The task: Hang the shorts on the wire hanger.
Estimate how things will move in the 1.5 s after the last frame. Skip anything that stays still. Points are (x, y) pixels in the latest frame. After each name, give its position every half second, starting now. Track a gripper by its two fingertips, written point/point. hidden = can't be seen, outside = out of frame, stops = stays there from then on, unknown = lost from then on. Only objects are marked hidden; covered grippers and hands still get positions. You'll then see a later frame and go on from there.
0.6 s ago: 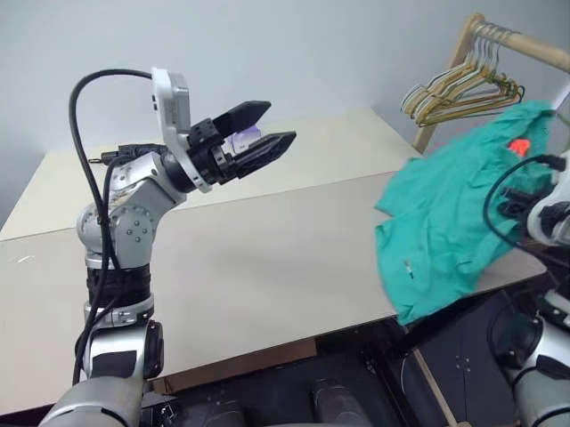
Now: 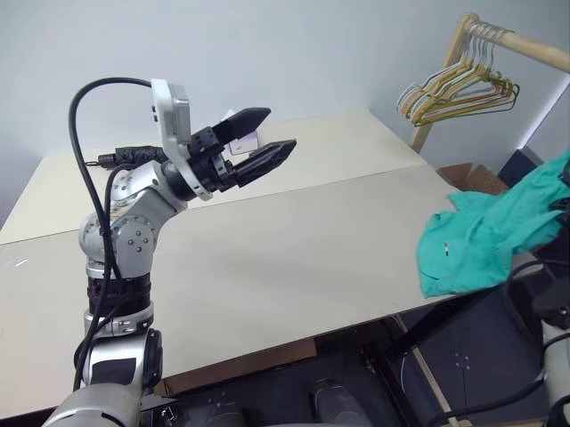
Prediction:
teal shorts: (495, 231) (494, 240) (487, 247) (478, 254)
left gripper: (271, 110)/(297, 141) (267, 116)/(293, 147) (262, 122)/(289, 154) (253, 137)/(281, 167)

